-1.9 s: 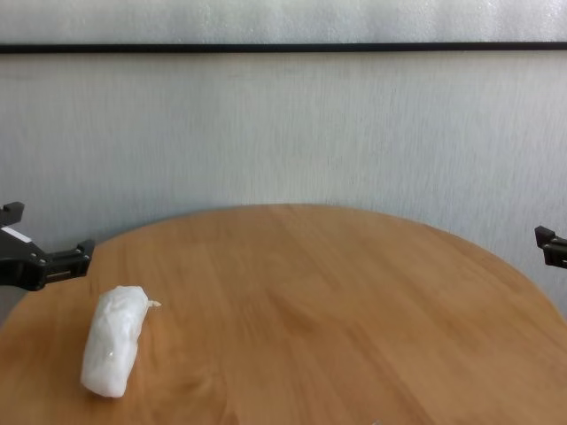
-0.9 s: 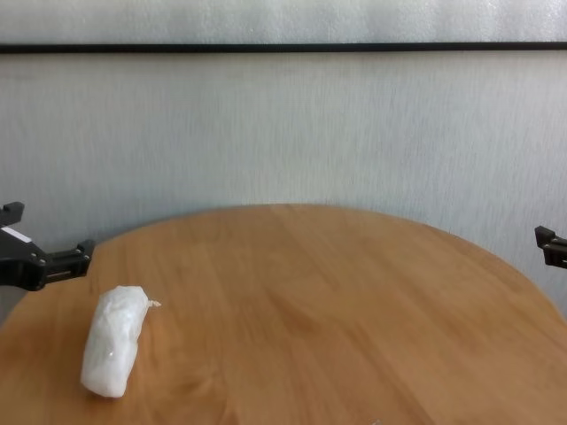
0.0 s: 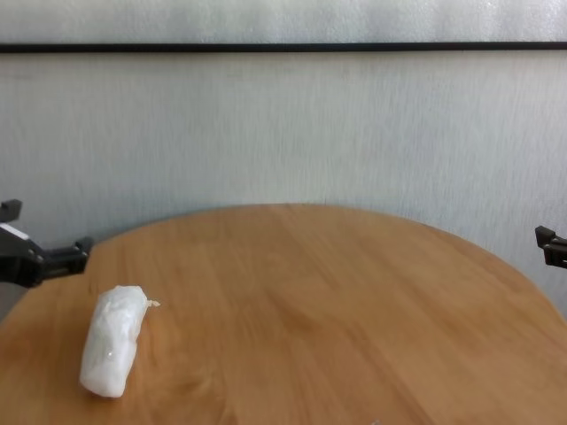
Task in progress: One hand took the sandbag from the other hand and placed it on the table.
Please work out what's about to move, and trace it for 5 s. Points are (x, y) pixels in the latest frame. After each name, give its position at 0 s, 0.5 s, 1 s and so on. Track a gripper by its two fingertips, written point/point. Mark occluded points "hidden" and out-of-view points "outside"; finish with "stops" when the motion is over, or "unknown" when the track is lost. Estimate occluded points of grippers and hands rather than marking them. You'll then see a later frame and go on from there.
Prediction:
robot's left gripper: (14, 198)/(82, 233) (10, 219)/(81, 241) (30, 265)/(104, 279) (55, 299)/(130, 314) (70, 327)/(145, 338) (77, 333)/(150, 346) (73, 333)/(144, 345) (70, 325)/(140, 337) (74, 316)/(142, 328) (76, 320)/(134, 330) (82, 323)/(125, 330)

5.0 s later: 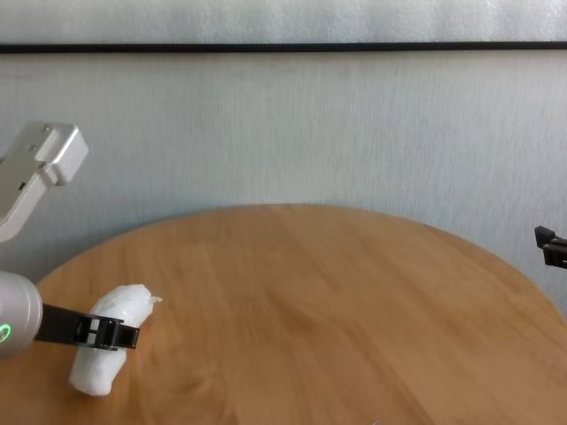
white sandbag: (110, 339) (111, 339) (112, 339) (112, 339) (138, 316) (189, 254) (245, 178) (310, 103) (333, 101) (338, 104) (341, 104)
robot's left gripper: (82, 323)/(125, 330) (84, 323)/(121, 330) (86, 324)/(119, 329) (87, 324)/(118, 329) (107, 308)/(138, 313) (156, 239)/(185, 244) (213, 168)/(241, 172) (271, 109)/(301, 109) (302, 89)/(333, 88) (307, 92)/(339, 91) (312, 92)/(344, 91)

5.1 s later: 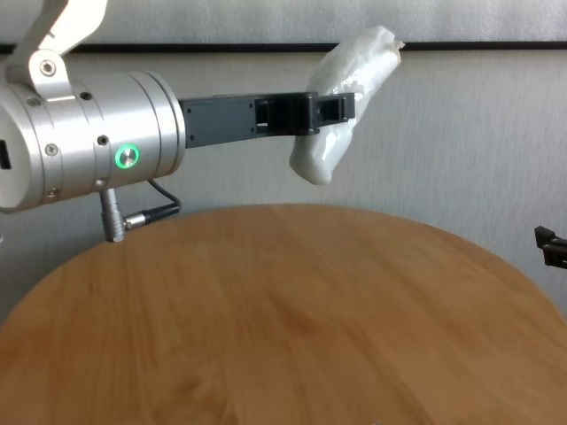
robot's right gripper: (533, 239)/outside (533, 239)/outside (530, 237)/outside (506, 216)/outside (483, 159)/(535, 153) (461, 103)/(491, 123) (429, 67)/(445, 108) (393, 62)/(406, 112) (381, 58)/(392, 113) (369, 50)/(377, 109) (354, 43)/(362, 103)

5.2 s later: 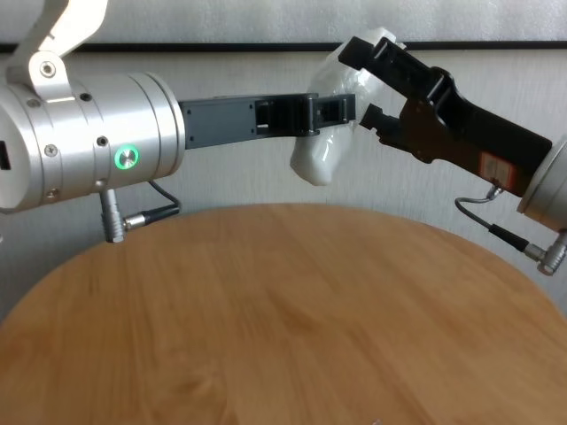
white sandbag: (344, 105) (344, 105) (344, 105) (344, 105) (343, 106) (343, 106) (342, 106) (343, 108) (358, 120) (391, 150) (431, 198)
robot's left gripper: (312, 95)/(345, 95) (312, 95)/(345, 95) (312, 95)/(345, 95) (312, 95)/(345, 95) (312, 96)/(345, 95) (312, 95)/(345, 95) (312, 95)/(345, 94) (310, 95)/(349, 94) (297, 96)/(357, 95) (231, 105)/(303, 104) (153, 135)/(229, 136)
robot's right gripper: (351, 42)/(358, 103) (343, 44)/(350, 103) (340, 46)/(347, 106) (340, 47)/(347, 103) (340, 54)/(346, 96) (341, 57)/(346, 93) (342, 58)/(347, 93) (343, 60)/(347, 96) (351, 71)/(356, 105) (385, 107)/(397, 133) (446, 179)/(467, 194)

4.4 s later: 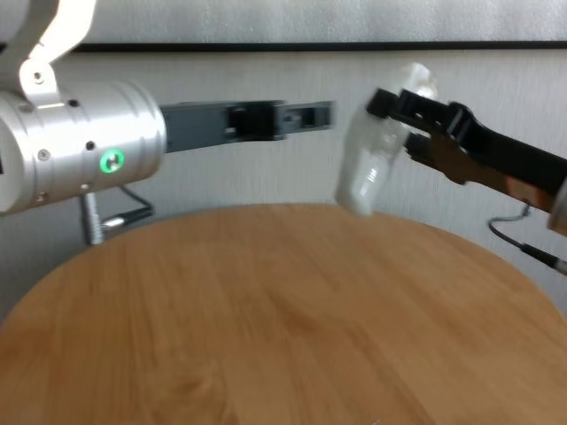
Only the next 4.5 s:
white sandbag: (383, 140) (423, 188) (463, 237) (493, 278) (479, 291) (460, 302) (405, 317) (361, 330) (348, 332) (348, 332)
robot's left gripper: (248, 102)/(319, 101) (163, 128)/(238, 128) (138, 155)/(214, 156) (139, 155)/(215, 157) (140, 153)/(216, 155) (140, 152)/(216, 153) (129, 147)/(206, 148) (100, 136)/(179, 136) (94, 151)/(174, 150) (86, 167)/(166, 165)
robot's right gripper: (376, 97)/(386, 125) (433, 162)/(451, 180) (486, 232)/(512, 241) (468, 262)/(496, 267) (449, 276)/(479, 279) (445, 276)/(482, 279) (435, 265)/(482, 268) (382, 217)/(431, 215) (314, 184)/(365, 176) (280, 183)/(333, 174)

